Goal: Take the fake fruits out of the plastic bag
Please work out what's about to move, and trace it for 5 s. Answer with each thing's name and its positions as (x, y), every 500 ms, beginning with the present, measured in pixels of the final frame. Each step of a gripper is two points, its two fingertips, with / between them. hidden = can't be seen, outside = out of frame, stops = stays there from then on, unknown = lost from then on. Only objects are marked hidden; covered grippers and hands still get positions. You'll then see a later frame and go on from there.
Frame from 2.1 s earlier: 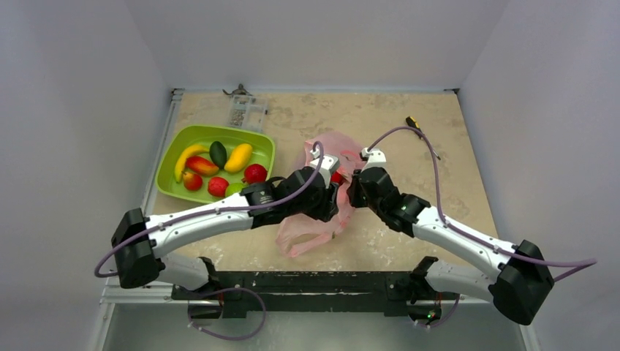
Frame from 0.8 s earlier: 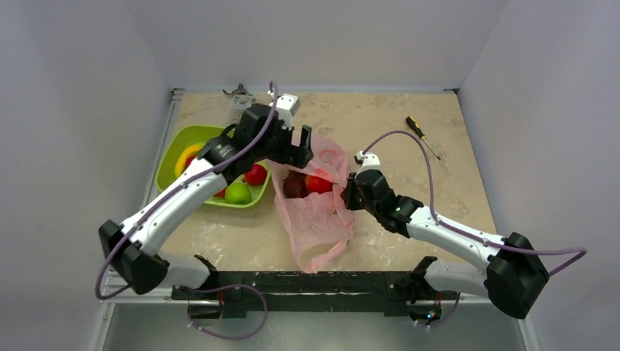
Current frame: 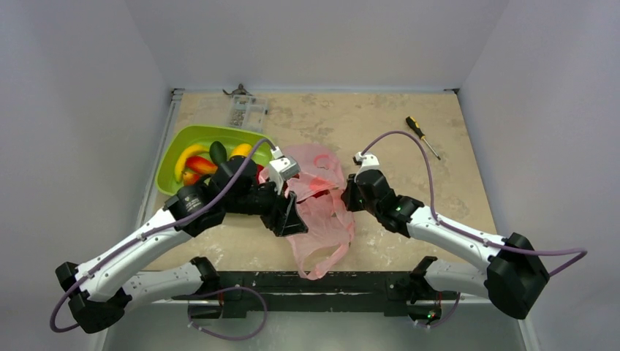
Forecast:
pink plastic bag: (314, 204) (316, 201) (316, 191) (320, 183) (317, 180) (316, 185) (315, 189) (317, 186) (318, 188) (321, 189) (324, 189)
red apple: hidden hidden (327, 168) (330, 165) (333, 164) (334, 168) (335, 173) (335, 172) (334, 169) (335, 173) (338, 178)
robot's left gripper: (298, 215)/(308, 228) (293, 192)/(308, 198) (330, 134)/(341, 136) (320, 115)/(340, 119) (281, 135)/(299, 143) (313, 179)/(323, 183) (313, 177)/(328, 182) (306, 182)/(330, 190) (305, 182)/(330, 189) (304, 179)/(331, 183) (313, 184)/(332, 188)
robot's right gripper: (342, 196)/(343, 195) (343, 196)/(344, 196) (354, 189)/(356, 189) (368, 164)/(369, 164) (357, 171)/(358, 171) (353, 181)/(354, 181) (350, 185)/(352, 184) (350, 189)/(351, 189) (350, 192)/(351, 191) (350, 192)/(351, 192) (356, 190)/(357, 190)

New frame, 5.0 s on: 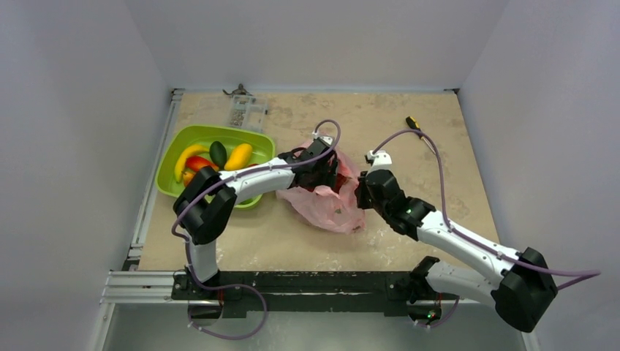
red-orange apple: hidden (336, 188) (315, 191) (238, 177) (239, 159) (254, 151) (255, 152) hidden (255, 152) stops
robot's left gripper: (313, 184)/(332, 188) (333, 176)/(351, 181) (311, 182)/(328, 189) (220, 171)/(243, 170) (227, 149)/(248, 144) (242, 148)/(268, 141) (246, 145)/(270, 141) (310, 183)/(328, 192) (323, 187)/(337, 190) (335, 176)/(347, 178) (335, 171)/(357, 172)
robot's right gripper: (356, 190)/(357, 190) (368, 184)/(369, 184) (368, 186)/(369, 186) (368, 186)/(369, 186) (367, 186)/(368, 186) (367, 187)/(368, 187) (359, 193)/(360, 193) (356, 199)/(357, 199) (363, 196)/(364, 196) stops

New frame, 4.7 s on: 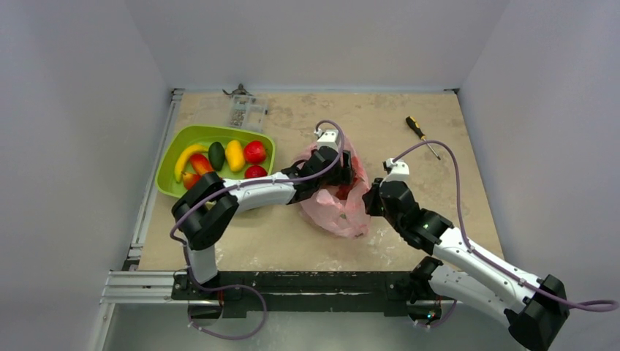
red apple: (347, 181) (347, 181) (347, 181) (346, 181) (324, 198) hidden hidden (227, 178) stops
robot's left gripper: (334, 171)/(353, 172) (338, 170)/(363, 169) (346, 163)/(357, 162) (338, 172)/(352, 172) (315, 197)/(330, 202) (242, 182)/(261, 186) (214, 175)/(233, 170) (206, 180)/(234, 167) (252, 174)/(275, 169) (301, 197)/(321, 202) (303, 199)/(322, 204)
robot's right gripper: (364, 196)/(365, 196) (364, 195)/(365, 195) (364, 195)/(365, 195) (365, 194)/(366, 194) (366, 193)/(367, 193) (366, 193)/(367, 193) (366, 193)/(367, 193) (364, 195)/(365, 195) (354, 199)/(368, 199) (339, 195)/(363, 207) (332, 206)/(340, 209)

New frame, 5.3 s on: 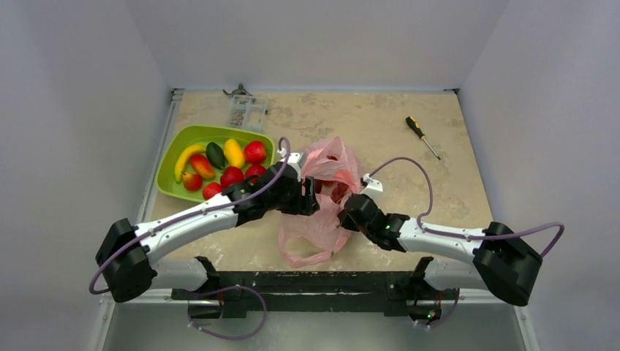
bunch of red grapes: (339, 192) (334, 196) (337, 196) (340, 196) (342, 198) (344, 199) (345, 197) (335, 195) (288, 205) hidden (213, 171)
robot's left gripper: (300, 205)/(318, 207) (283, 223)/(302, 224) (296, 210)/(316, 215) (329, 196)/(341, 200) (333, 196)/(345, 202) (337, 203)/(342, 205) (342, 188)/(346, 191) (337, 181)/(341, 184) (283, 196)/(287, 199) (242, 180)/(247, 182) (218, 140)/(223, 141)

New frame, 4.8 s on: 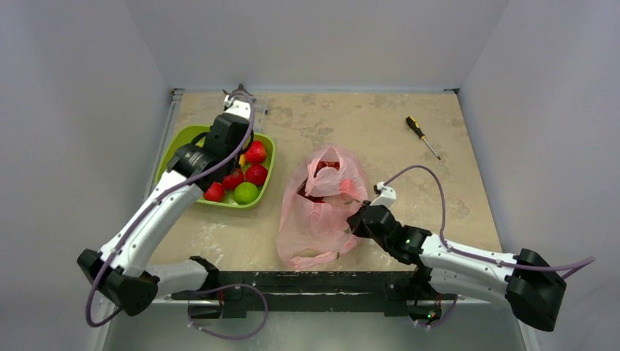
dark maroon apple: (310, 191) (310, 191) (310, 191) (310, 191) hidden hidden hidden hidden (325, 193) (327, 195) (320, 202)
robot's left gripper: (223, 151)/(228, 153) (198, 134)/(227, 140) (212, 143)/(244, 148) (269, 193)/(288, 194) (311, 199)/(321, 203) (316, 180)/(326, 183) (301, 189)/(323, 195) (302, 188)/(325, 195) (312, 187)/(326, 193) (316, 190)/(330, 196) (309, 200)/(322, 206)

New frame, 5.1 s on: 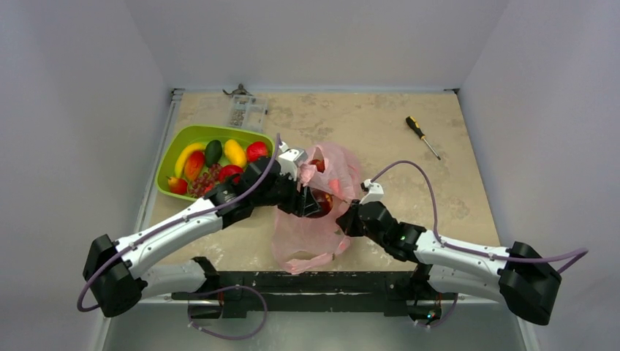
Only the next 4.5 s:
pink plastic bag: (316, 208) (316, 215) (324, 207) (334, 200) (341, 205) (331, 210) stops
dark maroon apple: (319, 204) (301, 211) (306, 227) (306, 232) (288, 198) hidden (225, 190) hidden (225, 189) (225, 189)
robot's left gripper: (306, 201)/(319, 207) (288, 207)/(300, 214) (302, 229)/(312, 235) (300, 233)/(309, 240) (265, 185)/(280, 190) (217, 174)/(235, 170) (199, 185)/(229, 173) (254, 206)/(275, 204) (302, 221)/(316, 224) (318, 204)/(330, 209)
robot's right gripper: (337, 219)/(338, 219) (337, 220)/(338, 220) (335, 187)/(336, 187) (366, 177)/(366, 177) (374, 193)/(375, 194) (356, 211)/(357, 211) (352, 212)/(353, 212) stops

